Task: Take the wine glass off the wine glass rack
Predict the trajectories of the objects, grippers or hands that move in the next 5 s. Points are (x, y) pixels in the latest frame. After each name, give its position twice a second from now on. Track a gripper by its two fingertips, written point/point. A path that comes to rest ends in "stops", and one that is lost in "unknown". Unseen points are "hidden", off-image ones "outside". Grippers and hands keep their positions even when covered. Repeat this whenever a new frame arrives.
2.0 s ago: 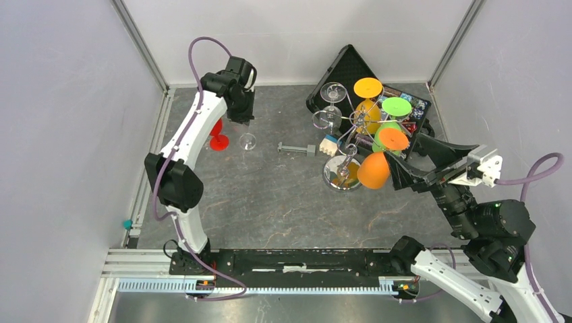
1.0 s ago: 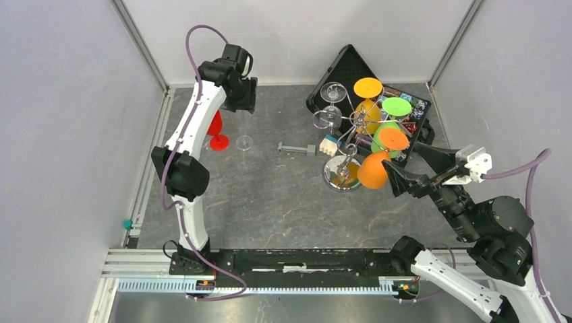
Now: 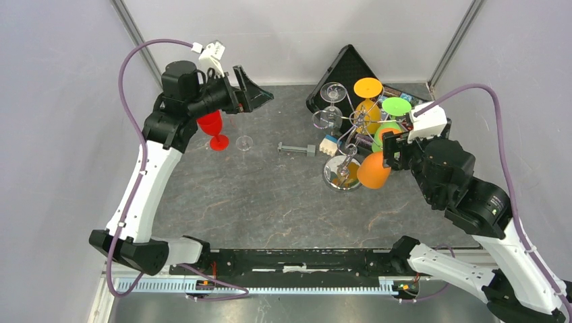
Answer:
orange wine glass: (381, 161) (380, 160) (380, 160) (377, 161) (372, 162) (368, 165) (366, 168) (371, 167) (377, 167) (383, 168) (361, 182)
robot's left gripper: (253, 96)/(272, 95) (253, 103)/(271, 102) (250, 107)/(269, 106) (245, 110)/(266, 109) (245, 110)/(266, 110) (245, 110)/(266, 110) (245, 111)/(265, 111) (244, 112)/(265, 111) (242, 109)/(263, 109) (241, 110)/(261, 111) (241, 112)/(260, 115)
robot's right gripper: (384, 139)/(417, 130) (364, 138)/(388, 126) (377, 137)/(391, 130) (382, 137)/(393, 130) (389, 136)/(392, 134) (390, 134)/(390, 134) (386, 138)/(386, 138) (383, 129)/(383, 129) (397, 127)/(397, 127) (410, 141)/(410, 141) (391, 153)/(391, 153)

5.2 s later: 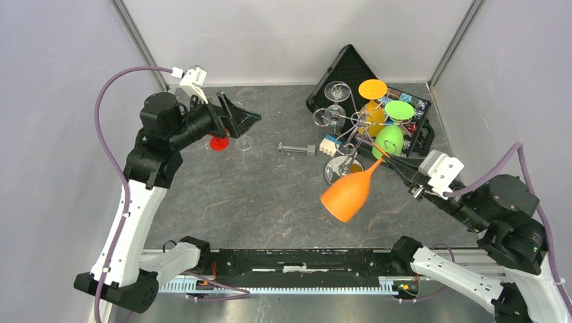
orange wine glass: (354, 186) (318, 142) (295, 108) (282, 106) (270, 115) (263, 113) (242, 110) (257, 116) (262, 122) (264, 129) (264, 131)
robot's left gripper: (240, 114)/(259, 115) (224, 118)/(237, 121) (243, 117)/(245, 121) (252, 115)/(252, 114) (255, 114)/(255, 114) (253, 115)/(253, 115) (239, 114)/(239, 114) (265, 109)/(265, 109) (272, 121)/(272, 121) (273, 126)/(273, 126) (268, 120)/(280, 122)
robot's right gripper: (381, 152)/(381, 152) (361, 107)/(361, 107) (332, 90)/(332, 90) (322, 87)/(322, 87) (307, 94)/(307, 94) (295, 104)/(322, 89) (319, 106)/(352, 88) (340, 114)/(373, 97) (372, 122)/(406, 108) (396, 119)/(436, 111) (395, 116)/(436, 109)

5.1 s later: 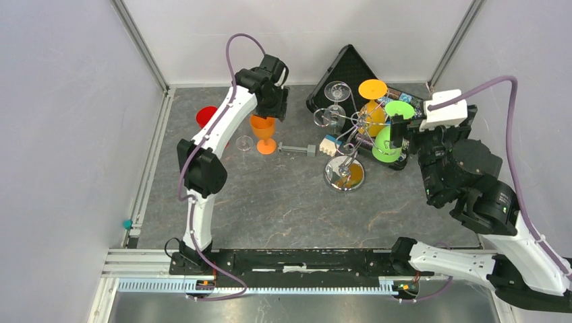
green wine glass: (392, 132) (392, 132) (392, 132) (392, 132) (392, 132) (392, 132) (392, 131) (391, 131) (388, 128) (387, 123) (392, 115)
robot's left gripper: (268, 118)/(282, 120) (253, 113)/(278, 116) (245, 127)/(269, 133) (245, 135)/(269, 141) stops
robot's right gripper: (395, 113)/(437, 106) (391, 104)/(433, 93) (389, 108)/(420, 89) (382, 119)/(405, 99) (390, 117)/(402, 104) (396, 115)/(399, 113) (399, 114)/(399, 114) (401, 115)/(401, 115) (392, 113)/(392, 113) (390, 103)/(390, 103) (403, 96)/(403, 96)

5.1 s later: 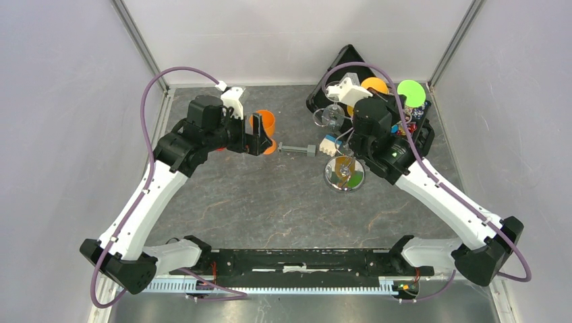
green wine glass: (392, 114) (408, 104) (435, 89) (453, 64) (373, 59) (308, 86) (288, 97) (272, 100) (233, 111) (199, 134) (202, 153)
robot's left gripper: (248, 137)/(271, 142) (248, 137)/(271, 142) (250, 133)/(273, 139) (254, 124)/(276, 127) (266, 107)/(280, 113) (261, 104)/(266, 112) (275, 107)/(278, 105) (272, 104)/(272, 104) (234, 113)/(234, 113) (202, 137)/(202, 137) (214, 150)/(214, 150)
robot's right gripper: (404, 95)/(404, 95) (425, 91)/(425, 91) (459, 93)/(459, 93) (495, 70)/(495, 70) (427, 47)/(427, 47) (343, 76)/(343, 76) (329, 79)/(329, 79) (316, 90)/(327, 80) (326, 100)/(353, 79) (339, 106)/(368, 86) (351, 114)/(382, 95)

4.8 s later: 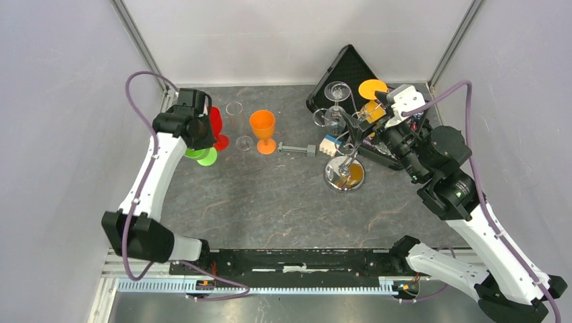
green wine glass: (200, 147) (203, 158) stops
robot's left gripper: (210, 146)/(210, 146) (214, 154)/(214, 154) (208, 150)/(213, 150) (198, 137)/(216, 133) (222, 116)/(243, 114) (238, 116)/(254, 113) (226, 128)/(247, 124) (223, 134)/(244, 129) (222, 136)/(244, 132) stops
robot's right gripper: (344, 111)/(374, 91) (357, 116)/(389, 97) (356, 117)/(388, 99) (351, 114)/(383, 96) (343, 99)/(374, 82) (315, 92)/(339, 70) (318, 96)/(337, 77) (321, 94)/(333, 82) (329, 87)/(336, 81) (333, 85)/(336, 82) (337, 83)/(337, 83)

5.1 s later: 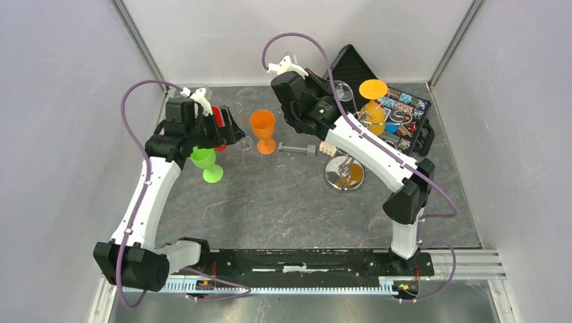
clear wine glass: (335, 107) (336, 106) (335, 103) (337, 99) (336, 102) (334, 103) (327, 106) (314, 114) (292, 119) (276, 136) (264, 155)
robot's left gripper: (221, 138)/(243, 134) (221, 138)/(243, 134) (221, 138)/(243, 134) (221, 138)/(243, 134) (222, 139)/(244, 135) (222, 140)/(244, 136) (222, 140)/(244, 136) (221, 139)/(243, 135) (216, 132)/(239, 129) (223, 126)/(244, 127) (256, 138)/(263, 137)
robot's right gripper: (337, 83)/(337, 83) (340, 81)/(340, 81) (338, 78)/(338, 78) (345, 72)/(345, 72) (345, 78)/(345, 78) (343, 81)/(343, 81) (339, 85)/(339, 85) (336, 83)/(336, 83) (316, 85)/(316, 85) (289, 93)/(289, 93) (272, 118)/(272, 118)

